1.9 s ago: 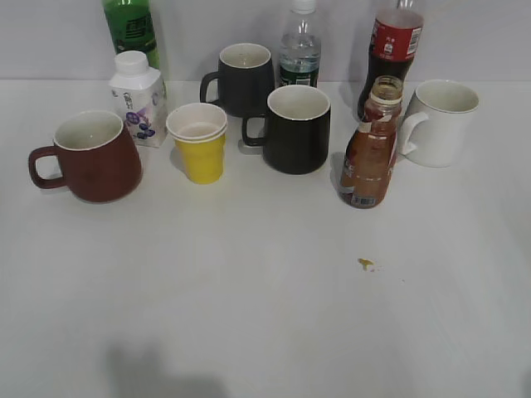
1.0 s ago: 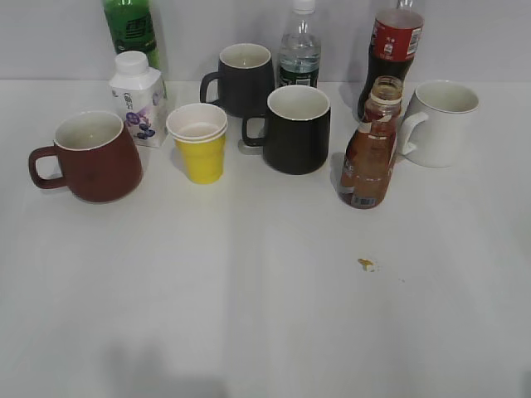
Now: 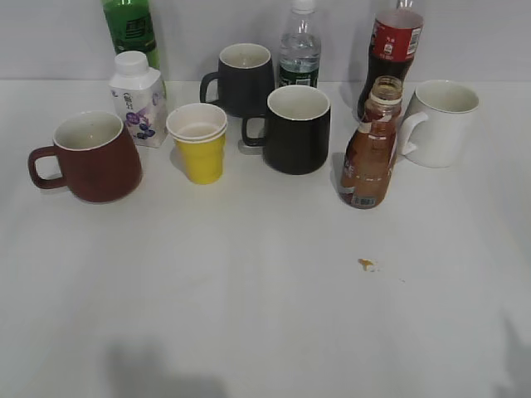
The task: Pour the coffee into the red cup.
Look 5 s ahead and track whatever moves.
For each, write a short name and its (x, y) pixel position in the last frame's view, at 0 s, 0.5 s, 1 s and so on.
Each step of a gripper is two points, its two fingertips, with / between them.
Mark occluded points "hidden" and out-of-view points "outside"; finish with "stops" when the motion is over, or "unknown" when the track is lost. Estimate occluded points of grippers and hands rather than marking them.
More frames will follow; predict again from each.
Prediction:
red mug: (90, 157) (90, 157) (90, 157) (90, 157) (90, 157) (90, 156) (92, 152) (94, 148) (112, 150) (186, 185) (214, 203)
robot's left gripper: outside outside outside outside outside/(22, 182) (17, 184)/(42, 186) (36, 156)/(59, 159) (60, 146)/(66, 147) (71, 129)/(77, 131) (157, 154)/(162, 157) (179, 162)/(184, 165)
robot's right gripper: outside outside outside (528, 108)/outside (514, 116)/outside (514, 116)/outside (514, 115)/outside (509, 117)/outside (414, 143)/(466, 128) (353, 164)/(398, 149) (335, 152)/(369, 142)

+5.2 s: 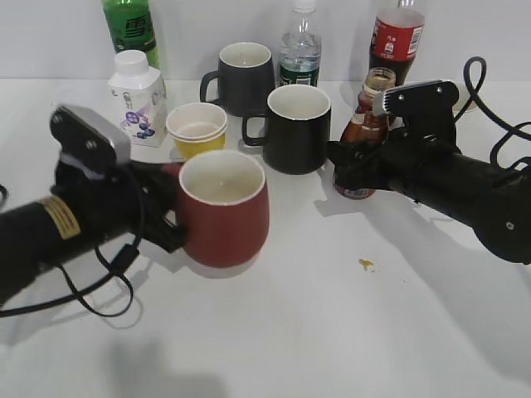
red mug: (218, 207) (252, 197) (265, 196) (282, 199) (290, 188) (288, 195) (290, 201) (293, 207) (292, 208) (290, 209) (289, 212)
brown coffee bottle: (365, 135) (364, 63) (348, 58) (340, 73) (334, 81) (334, 82) (334, 83) (332, 84) (332, 86) stops
robot's left gripper: (189, 173)/(193, 176) (225, 158)/(229, 161) (244, 152)/(247, 156) (262, 156)/(265, 160) (268, 144)/(271, 147) (268, 147)/(271, 151) (271, 151)/(274, 156) (275, 156)/(278, 160) (272, 169)/(275, 173) (273, 167)/(276, 172) (271, 159)/(273, 164)
robot's right gripper: (334, 150)/(368, 141) (336, 87)/(371, 57) (325, 77)/(349, 29) (318, 91)/(329, 39) (316, 96)/(321, 44) (317, 96)/(321, 44) (317, 96)/(321, 44) (318, 96)/(320, 44) (317, 97)/(318, 46) stops

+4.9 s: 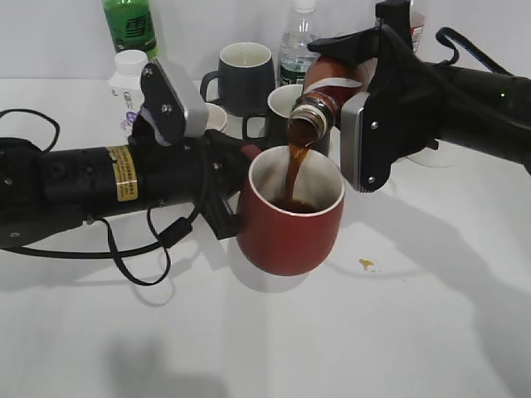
red mug: (290, 210) (288, 218) (285, 225) (285, 226) (285, 226) (286, 224) (284, 219) (229, 178) (173, 137) (132, 114) (130, 137)
brown coffee bottle: (331, 90) (330, 88) (330, 87) (330, 86) (330, 84) (330, 83) (332, 81) (348, 62) (364, 43) (376, 36) (379, 62)
robot's left gripper: (272, 158)/(275, 162) (272, 163)/(275, 167) (269, 172)/(271, 176) (269, 171)/(272, 176) (269, 171)/(272, 176) (269, 171)/(272, 176) (274, 166)/(277, 170) (268, 140)/(271, 144) (188, 94)/(192, 97) (87, 85)/(92, 87) (75, 118)/(79, 120)
robot's right gripper: (318, 97)/(315, 47) (318, 96)/(314, 47) (318, 94)/(313, 46) (319, 94)/(313, 46) (318, 91)/(311, 44) (318, 88)/(309, 42) (314, 90)/(314, 39) (309, 96)/(325, 44) (323, 29)/outside (347, 49)/(387, 29) (357, 103)/(396, 88)

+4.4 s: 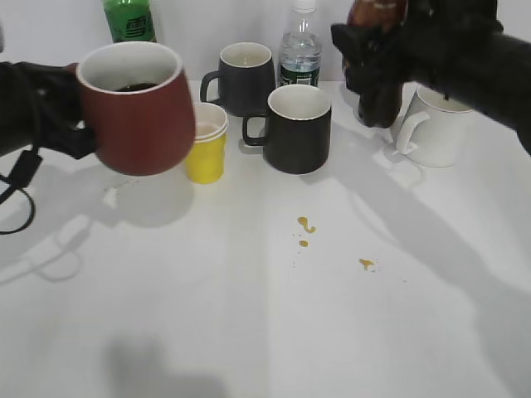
red mug: (133, 108) (131, 131) (129, 153) (127, 172) (127, 174) stops
brown coffee bottle: (375, 29) (378, 55) (382, 81) (384, 105) (383, 119) (382, 133) (382, 142) stops
robot's left gripper: (106, 77)/(110, 80) (70, 105)/(75, 107) (83, 130)/(88, 131) (96, 152)/(100, 154) (93, 162)/(100, 165) (80, 163)/(105, 170) (57, 175)/(88, 183) (31, 182)/(64, 186) (13, 205)/(45, 203) outside outside
robot's right gripper: (341, 31)/(381, 8) (358, 101)/(397, 85) (351, 121)/(388, 106) (350, 120)/(387, 106) (349, 125)/(385, 111) (343, 151)/(378, 137) (345, 157)/(389, 143) (367, 174)/(413, 163) (406, 204)/(455, 194) (508, 307)/outside outside

